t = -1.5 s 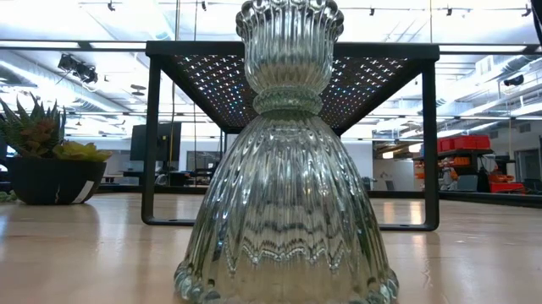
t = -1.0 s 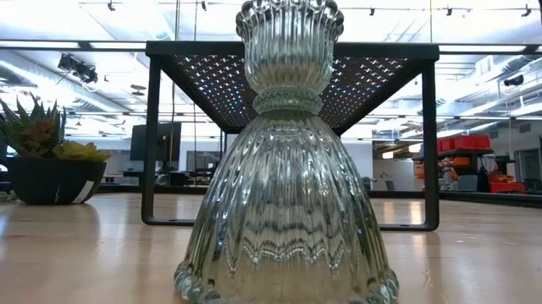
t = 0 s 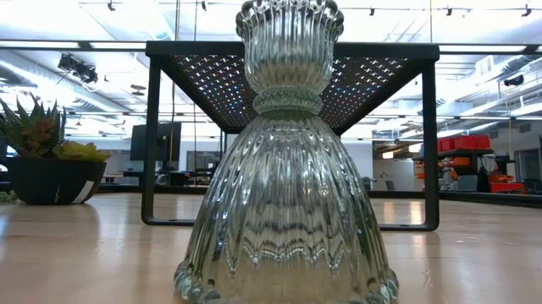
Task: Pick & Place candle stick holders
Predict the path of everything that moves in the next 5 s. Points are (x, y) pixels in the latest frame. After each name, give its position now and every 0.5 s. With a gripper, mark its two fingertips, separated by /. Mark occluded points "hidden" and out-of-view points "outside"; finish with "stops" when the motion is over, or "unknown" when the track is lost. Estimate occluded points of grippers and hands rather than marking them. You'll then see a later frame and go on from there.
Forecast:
pink glass candlestick holder: hidden hidden hidden (356, 28) (340, 34) hidden hidden hidden hidden hidden hidden
robot's right gripper: outside outside outside (337, 6)/(338, 18) (321, 26)/(323, 37) (316, 39)/(320, 50) (315, 34)/(319, 49) (313, 26)/(319, 49) (313, 19)/(317, 45) outside/(324, 22) outside

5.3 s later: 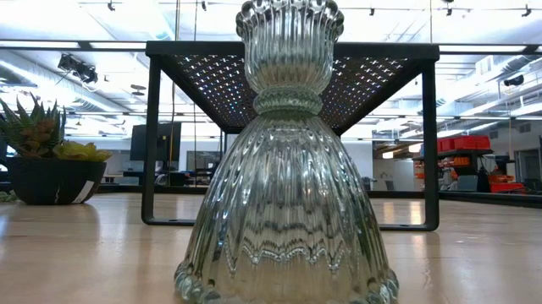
clear ribbed glass candlestick holder: (287, 157) (287, 157) (287, 157) (287, 157) (287, 157) (286, 157) (281, 157) (274, 157) (271, 157) (254, 158) (236, 159)
robot's right gripper: outside outside outside outside outside/(372, 66) outside/(331, 89) outside/(290, 93) outside/(276, 87) outside/(279, 93) (221, 4)/(254, 113) (218, 37)/(251, 121)

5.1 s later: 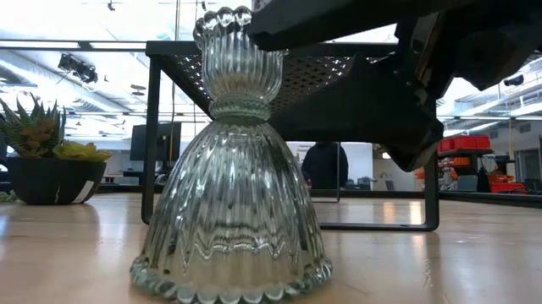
clear ribbed glass candlestick holder: (233, 159) (221, 158) (210, 160) (186, 156) (246, 125) (326, 88) (406, 51) hidden hidden (417, 3) (400, 22)
robot's right gripper: (218, 38)/(250, 120) outside/(232, 90) (200, 67)/(226, 117) (141, 98)/(186, 148) (104, 121)/(140, 140) (119, 77)/(152, 113) outside outside outside outside outside/(350, 4)

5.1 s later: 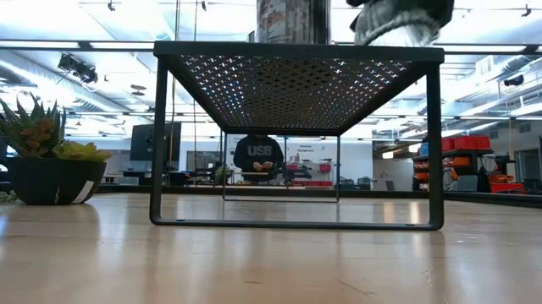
clear ribbed glass candlestick holder: (396, 27) (371, 28) (351, 30) (348, 31) stops
gray patterned books: (293, 22) (288, 22) (283, 22) (281, 22) stops
robot's right gripper: outside/(345, 12) (320, 27)/(328, 37) (309, 23)/(317, 34) (308, 22)/(318, 35) (306, 20)/(319, 37) (306, 17)/(321, 38) (316, 1)/(329, 24) outside/(329, 8) outside outside outside

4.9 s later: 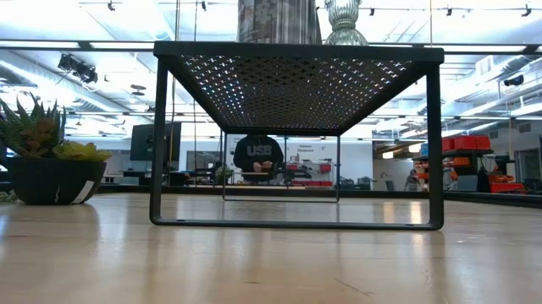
robot's left gripper: outside (240, 31)/(246, 19) (206, 53)/(206, 40) (164, 57)/(158, 42) (152, 60)/(147, 46) (156, 70)/(154, 58) (153, 109)/(151, 99) stops
robot's right gripper: outside outside outside outside (442, 1)/(429, 29) (430, 32)/(417, 58) (423, 74)/(413, 90) (439, 94)/(418, 105) (417, 93)/(406, 102) stops

